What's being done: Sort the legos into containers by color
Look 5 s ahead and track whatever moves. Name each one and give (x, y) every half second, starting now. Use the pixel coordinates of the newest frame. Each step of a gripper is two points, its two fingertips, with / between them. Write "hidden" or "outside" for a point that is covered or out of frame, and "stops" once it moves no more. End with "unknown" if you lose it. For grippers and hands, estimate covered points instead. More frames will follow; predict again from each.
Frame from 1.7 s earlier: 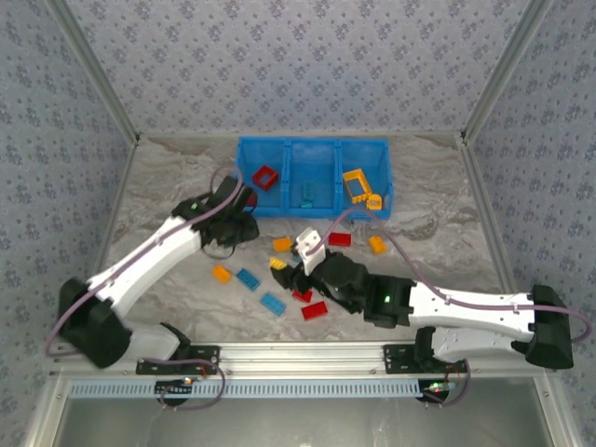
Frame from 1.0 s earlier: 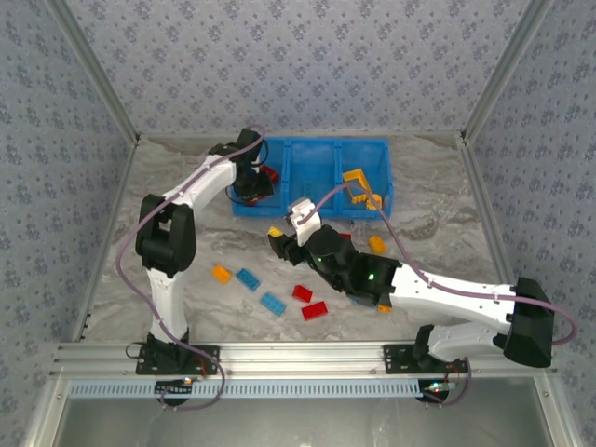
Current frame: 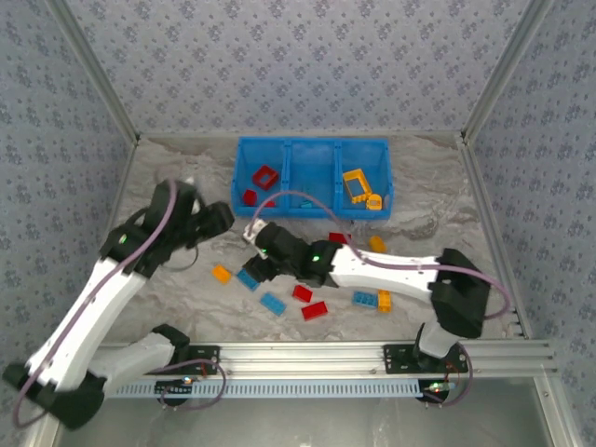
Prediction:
small orange brick: (221, 273) hidden hidden hidden (277, 203) hidden hidden hidden (347, 203) stops
robot's left gripper: (211, 221)/(228, 214) (158, 298)/(171, 286) (159, 300)/(173, 288) (176, 291)/(189, 280) (249, 255)/(264, 249) (298, 244)/(315, 243) (300, 241)/(319, 240) (267, 234)/(290, 229) (280, 262)/(302, 255) (289, 300)/(308, 283) (296, 305)/(307, 287)
robot's right gripper: (250, 262)/(267, 245) (217, 279)/(234, 262) (219, 277)/(230, 266) (227, 267)/(235, 261) (322, 193)/(333, 192) (351, 194)/(361, 195) (345, 194)/(361, 195) (345, 191)/(363, 189) (337, 261)/(355, 250) (337, 272)/(355, 260) (337, 281)/(353, 267)

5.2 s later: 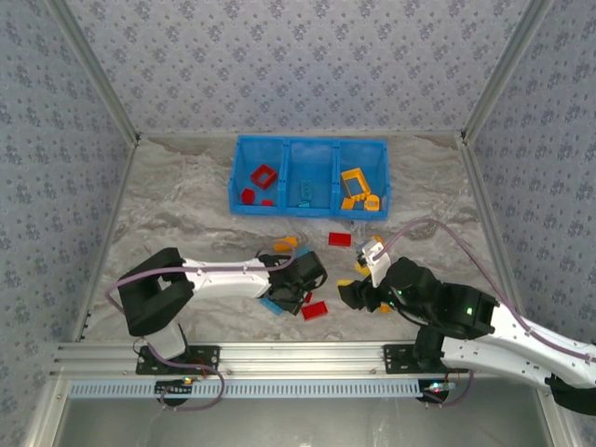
short red brick: (302, 294) (287, 258) (272, 222) (262, 194) (270, 196) stops
robot's left gripper: (297, 304)/(306, 289) (292, 286)/(299, 277) (247, 195)/(256, 188) (256, 193)/(267, 189) (249, 189)/(266, 182) (277, 213)/(298, 215) (292, 255)/(313, 262) (298, 260)/(319, 268) (297, 259)/(318, 267) (302, 243)/(325, 251) (308, 235)/(331, 244)
robot's right gripper: (338, 282)/(355, 268) (336, 283)/(353, 268) (283, 264)/(301, 246) (249, 236)/(271, 220) (262, 224)/(286, 210) (362, 225)/(388, 231) (369, 251)/(393, 253) (369, 246)/(389, 247) (371, 244)/(382, 244) (371, 199)/(383, 199) (365, 183)/(376, 182)

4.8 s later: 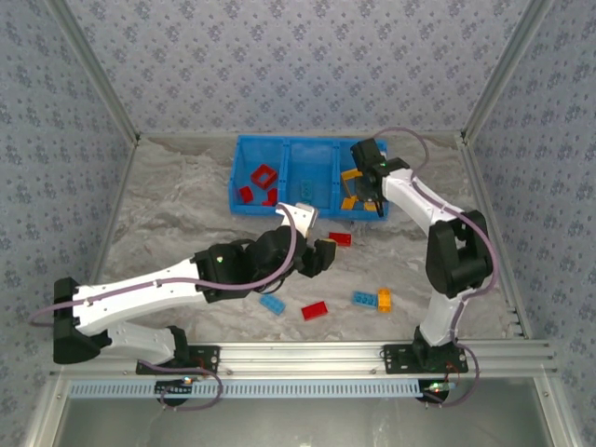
long red brick: (314, 310) (314, 310) (314, 310) (314, 310) hidden hidden hidden hidden (263, 197) (263, 194) hidden
robot's left gripper: (307, 235)/(330, 243) (308, 235)/(331, 243) (307, 234)/(330, 241) (302, 235)/(326, 242) (296, 264)/(317, 275) (303, 299)/(316, 320) (311, 306)/(316, 315) (278, 239)/(287, 243) (254, 199)/(263, 198) (256, 195)/(268, 193) (251, 192)/(269, 188)
robot's right gripper: (368, 193)/(380, 193) (364, 170)/(374, 169) (361, 174)/(377, 170) (363, 150)/(380, 148) (350, 224)/(371, 219) (349, 284)/(367, 277) (354, 288)/(371, 284) (321, 288)/(339, 278) (250, 259)/(271, 238) (250, 246)/(275, 227) (296, 234)/(321, 219)

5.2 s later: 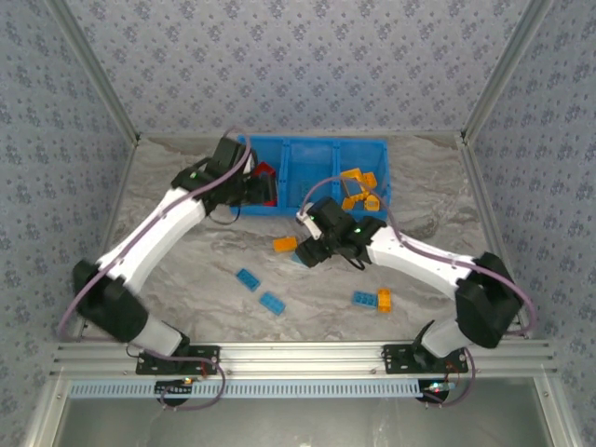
small teal brick: (301, 254) hidden hidden hidden hidden hidden (324, 201) hidden hidden hidden hidden
robot's left gripper: (250, 195)/(270, 191) (227, 255)/(246, 253) (220, 266)/(238, 262) (233, 256)/(252, 252) (250, 234)/(269, 231) (251, 233)/(270, 230) (258, 236)/(278, 235) (308, 236)/(329, 248) (338, 226)/(350, 245) (336, 232)/(344, 253) (334, 234)/(341, 250)
robot's right gripper: (303, 252)/(324, 235) (297, 262)/(311, 244) (300, 259)/(307, 250) (307, 213)/(316, 206) (310, 179)/(319, 175) (310, 189)/(324, 183) (311, 175)/(328, 168) (354, 226)/(378, 220) (362, 265)/(385, 259) (373, 271)/(393, 267) (367, 272)/(387, 269)

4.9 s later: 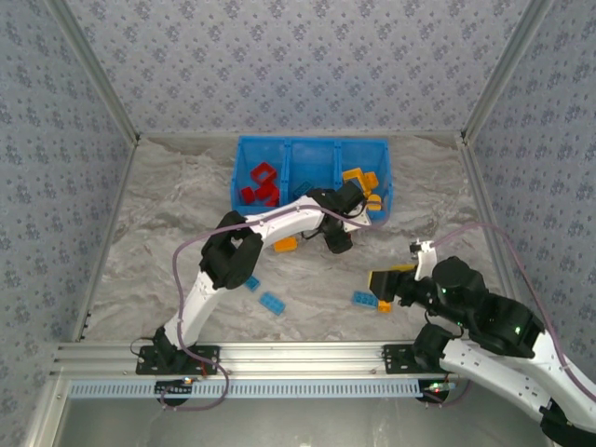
robot's left gripper: (335, 232)/(342, 247) (335, 238)/(340, 249) (325, 243)/(330, 249) (264, 190)/(272, 191) (261, 169)/(268, 168) (266, 176)/(278, 172) (257, 167)/(272, 162) (226, 212)/(247, 206) (207, 277)/(226, 270) (212, 270)/(232, 263) (216, 269)/(234, 262)
robot's right gripper: (369, 273)/(389, 270) (365, 271)/(386, 267) (359, 272)/(380, 266) (290, 267)/(311, 250) (234, 222)/(258, 205) (232, 226)/(255, 209) (260, 222)/(285, 208) (282, 247)/(305, 231) (283, 258)/(305, 238) (284, 256)/(299, 233) (284, 249)/(294, 234)

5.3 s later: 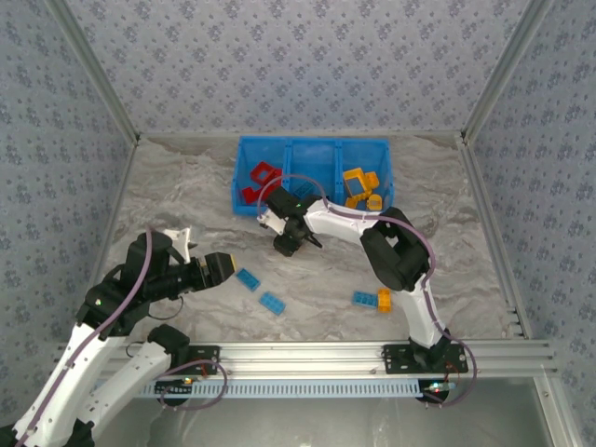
long orange brick: hidden (301, 219) hidden (354, 197) (353, 198) (353, 198) (353, 198) (353, 198) hidden hidden hidden
robot's left gripper: (216, 269)/(235, 263) (226, 261)/(243, 254) (291, 242)/(313, 242) (296, 243)/(319, 245) (312, 238)/(337, 245) (271, 246)/(301, 247) (229, 288)/(252, 273) (240, 284)/(255, 271) (249, 272)/(256, 267) (304, 181)/(312, 179) (310, 175)/(317, 174)
robot's right gripper: (285, 248)/(292, 239) (301, 227)/(309, 221) (360, 190)/(369, 189) (346, 191)/(359, 193) (353, 184)/(364, 185) (337, 223)/(356, 218) (295, 317)/(311, 291) (287, 313)/(304, 288) (299, 289)/(320, 267) (315, 215)/(344, 200) (312, 208)/(341, 195)

